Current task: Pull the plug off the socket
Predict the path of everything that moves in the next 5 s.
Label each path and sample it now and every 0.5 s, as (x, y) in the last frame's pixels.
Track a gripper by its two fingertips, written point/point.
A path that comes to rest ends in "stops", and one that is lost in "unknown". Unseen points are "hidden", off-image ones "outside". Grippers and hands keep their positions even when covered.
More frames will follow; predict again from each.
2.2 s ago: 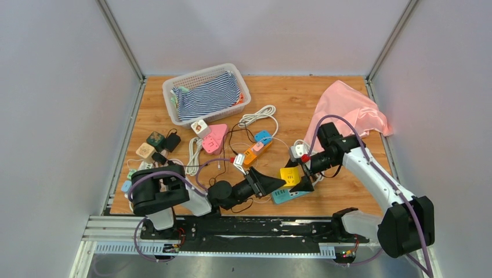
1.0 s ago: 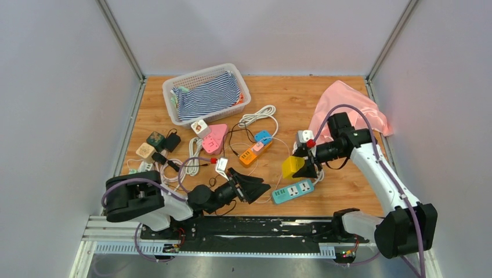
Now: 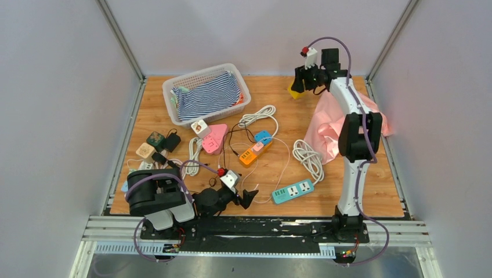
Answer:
yellow cube adapter: (296, 91) (295, 93) (294, 104) stops
robot's left gripper: (243, 175)/(259, 190) (243, 174)/(259, 189) (244, 174)/(260, 189) (245, 175)/(261, 190) (250, 177)/(262, 195) (232, 162)/(248, 177) (223, 163)/(243, 176) (222, 161)/(243, 172) stops
robot's right gripper: (292, 88)/(302, 84) (290, 90)/(299, 87) (284, 91)/(299, 86) (287, 90)/(302, 81) (292, 142)/(298, 120) (293, 176)/(291, 152) (294, 194)/(285, 174) (296, 198)/(287, 181) (295, 198)/(288, 186) (295, 198)/(289, 188) (298, 195)/(293, 184)

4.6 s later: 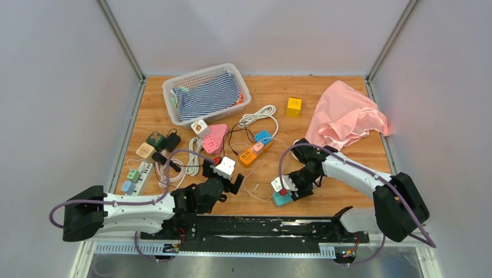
teal power strip: (293, 193) (297, 186) (313, 158) (325, 129) (353, 117) (377, 118) (364, 158) (361, 162) stops
coiled white cord of teal strip: (307, 158) (306, 157) (314, 161) (326, 161) (359, 161) (384, 164) hidden hidden (394, 168) (394, 170) hidden
robot's right gripper: (296, 198)/(289, 188) (300, 192)/(295, 180) (311, 166)/(314, 153) (320, 140)/(327, 127) (348, 118)/(359, 106) (377, 124)/(390, 117) (359, 162)/(368, 157) (356, 167)/(369, 160) (361, 156)/(378, 146) (354, 143)/(376, 128) (331, 144)/(346, 127)

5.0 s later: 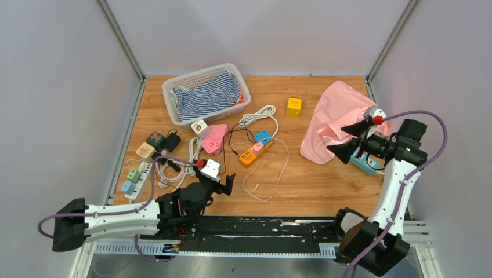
orange power strip: (256, 151) (256, 151) (256, 151) (256, 151) (256, 151) (256, 151) (256, 151) (257, 151) (265, 158) (276, 167) (281, 171)
blue cube adapter: (263, 137) (263, 137) (263, 137) (263, 137) (263, 137) (263, 137) (263, 137) (263, 138) (272, 145) (284, 155) (289, 160)
small pink plug: (258, 147) (258, 147) (258, 147) (258, 147) (258, 147) (258, 147) hidden hidden hidden (284, 167) (283, 168)
bundled white cord of orange strip: (258, 117) (258, 117) (258, 117) (258, 117) (258, 117) (258, 117) (258, 117) (258, 117) (265, 122) (273, 129) (278, 132)
robot's left gripper: (213, 162)/(235, 172) (213, 158)/(234, 167) (237, 150)/(255, 158) (240, 150)/(258, 159) (243, 152)/(260, 162) (243, 152)/(259, 161) (244, 154)/(257, 161) (247, 156)/(256, 162) (254, 158)/(262, 165) (265, 169)/(273, 176) (268, 175)/(275, 183)
robot's right gripper: (327, 146)/(340, 129) (315, 155)/(323, 138) (314, 160)/(321, 144) (314, 163)/(319, 147) stops

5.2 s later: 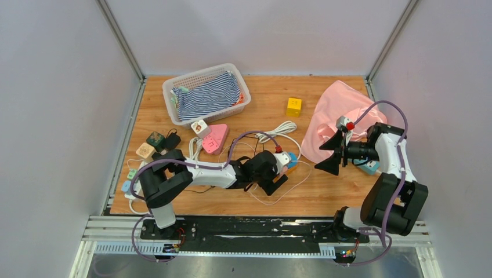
blue cube adapter: (289, 160) (288, 160) (288, 160) (288, 160) (288, 160) (288, 160) (288, 162) (290, 165) (292, 167) stops
bundled white cord of orange strip: (278, 132) (278, 132) (278, 132) (278, 132) (278, 132) (278, 132) (278, 132) (278, 133) (280, 136) (283, 140) (284, 140)
robot's left gripper: (266, 171)/(278, 187) (257, 164)/(270, 183) (253, 171)/(261, 193) (262, 175)/(269, 197) (266, 168)/(275, 189) (269, 170)/(276, 190) (269, 171)/(276, 191) (269, 171)/(276, 191) (273, 173)/(278, 192) (274, 174)/(278, 185) (274, 174)/(278, 185)
robot's right gripper: (315, 166)/(319, 148) (314, 168)/(318, 147) (305, 159)/(304, 134) (300, 150)/(302, 133) (290, 157)/(293, 144) (287, 164)/(289, 154) (288, 166)/(288, 156) stops

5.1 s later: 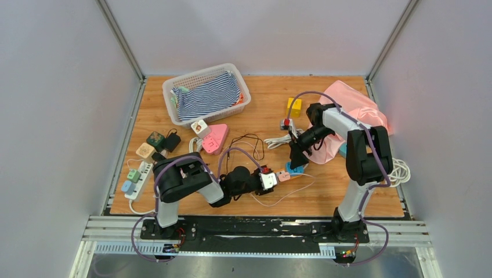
robot's right gripper: (290, 168)/(290, 159) (292, 170)/(290, 162) (292, 170)/(291, 162) (292, 171)/(290, 164) (293, 171)/(292, 166) (293, 178)/(291, 170) (292, 175)/(292, 172) stops

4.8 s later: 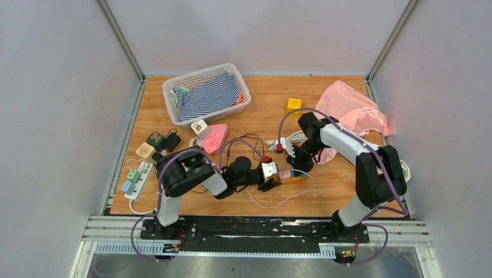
blue cube adapter: (299, 171) (300, 171) (300, 170) (300, 170) (301, 166) (307, 154) (311, 145) (312, 124) (312, 103) (312, 108) (306, 109)
robot's right gripper: (295, 175)/(295, 172) (296, 174)/(295, 172) (295, 174)/(295, 171) (296, 174)/(295, 171) (298, 172)/(297, 169) (303, 159)/(304, 156) (308, 146)/(309, 144) (308, 128)/(310, 125) (307, 98)/(310, 98) (304, 102)/(312, 102) (299, 100)/(309, 97)

